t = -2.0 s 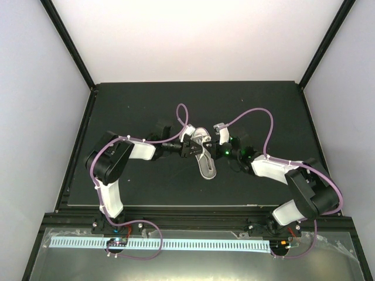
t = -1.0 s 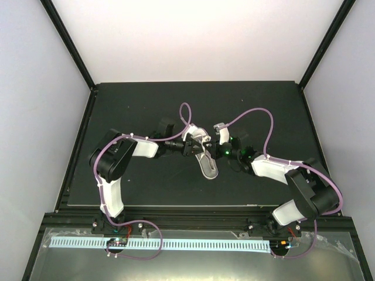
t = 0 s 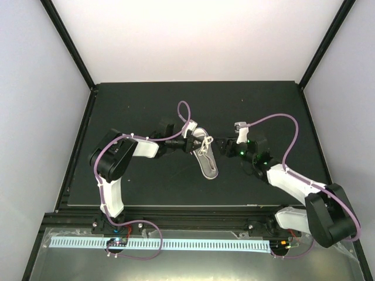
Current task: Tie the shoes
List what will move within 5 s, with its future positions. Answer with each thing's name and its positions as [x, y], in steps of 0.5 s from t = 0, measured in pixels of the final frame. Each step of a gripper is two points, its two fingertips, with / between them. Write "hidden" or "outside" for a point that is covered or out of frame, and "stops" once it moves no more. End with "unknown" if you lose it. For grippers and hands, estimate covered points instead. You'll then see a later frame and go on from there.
robot's left gripper: [205, 144]/[205, 144] [205, 144]/[205, 144] [205, 143]/[205, 143] [207, 143]/[207, 143] [208, 142]/[208, 142] [197, 140]/[201, 143] [184, 142]/[189, 145] [185, 142]/[189, 144] [188, 141]/[188, 141] [165, 138]/[165, 138] [147, 142]/[147, 142]
robot's right gripper: [216, 140]/[227, 139] [213, 149]/[219, 148] [206, 148]/[210, 147] [203, 148]/[207, 147] [204, 147]/[205, 147] [209, 143]/[209, 143] [210, 144]/[210, 144] [210, 144]/[210, 144] [211, 144]/[211, 144] [235, 140]/[235, 140] [254, 141]/[254, 141]

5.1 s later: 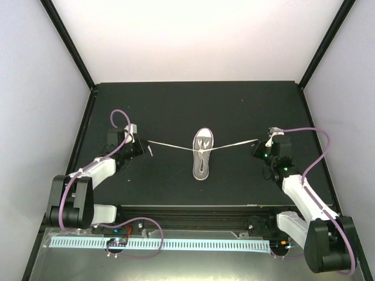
robot's left gripper: [147, 143]/[147, 143] [148, 153]/[148, 153] [161, 155]/[172, 157] [186, 155]/[192, 161] [190, 155]/[194, 160] [194, 155]/[194, 155] [199, 151]/[199, 151] [201, 152]/[201, 153] stops
robot's right gripper: [256, 142]/[256, 142] [262, 153]/[262, 153] [257, 155]/[257, 156] [254, 155]/[254, 155] [252, 153]/[252, 153] [252, 151]/[252, 151] [250, 141]/[250, 141] [206, 121]/[207, 121] [202, 132]/[213, 131] [206, 147]/[220, 142] [201, 155]/[206, 151]

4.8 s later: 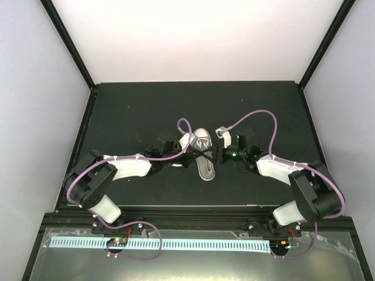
robot's left gripper: [201, 153]/[202, 153] [202, 153]/[202, 153] [201, 153]/[201, 153] [184, 141]/[192, 147] [183, 140]/[191, 145] [185, 143]/[192, 147] [190, 144]/[190, 144] [182, 148]/[182, 148] [203, 176]/[204, 176] [209, 172]/[215, 174] [194, 162]/[203, 167]

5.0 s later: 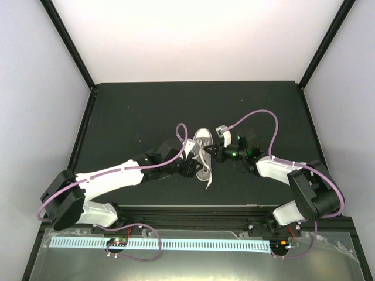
robot's left gripper: [193, 161]/[202, 166] [195, 147]/[202, 153] [199, 147]/[205, 154] [203, 151]/[204, 151] [200, 149]/[200, 149] [201, 149]/[202, 150] [201, 149]/[201, 149] [201, 149]/[201, 149] [201, 151]/[201, 152] [199, 152]/[202, 155] [186, 146]/[194, 152]
robot's right gripper: [204, 149]/[205, 149] [204, 149]/[204, 149] [204, 150]/[204, 150] [204, 150]/[204, 150] [205, 156]/[212, 153] [203, 168]/[208, 166] [210, 162]/[210, 162] [210, 159]/[210, 159] [204, 154]/[204, 154] stops

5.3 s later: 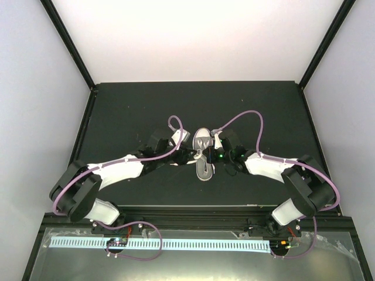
robot's left gripper: [188, 147]/[196, 152] [193, 152]/[194, 152] [197, 163]/[197, 163] [191, 162]/[197, 168] [189, 151]/[196, 155] [191, 155]/[196, 157] [194, 155]/[196, 155] [197, 152]/[197, 152] [197, 151]/[198, 151] [199, 157]/[199, 157] [192, 148]/[197, 150]

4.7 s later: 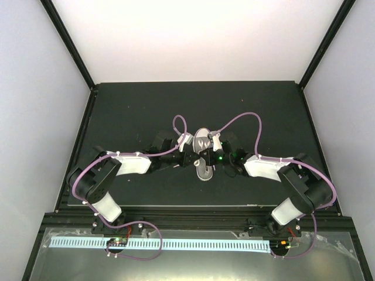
robot's left gripper: [198, 156]/[200, 157] [188, 146]/[193, 148] [194, 151]/[198, 152] [195, 151]/[199, 152] [195, 151]/[199, 152] [196, 150]/[199, 151] [198, 150]/[201, 150] stops
robot's right gripper: [201, 153]/[201, 153] [201, 153]/[201, 153] [201, 153]/[201, 153] [201, 153]/[201, 153] [201, 153]/[201, 153] [201, 153]/[201, 153] [201, 153]/[201, 153] [201, 153]/[201, 153] [202, 153]/[202, 153] [201, 149]/[208, 147] [197, 161]/[204, 158]

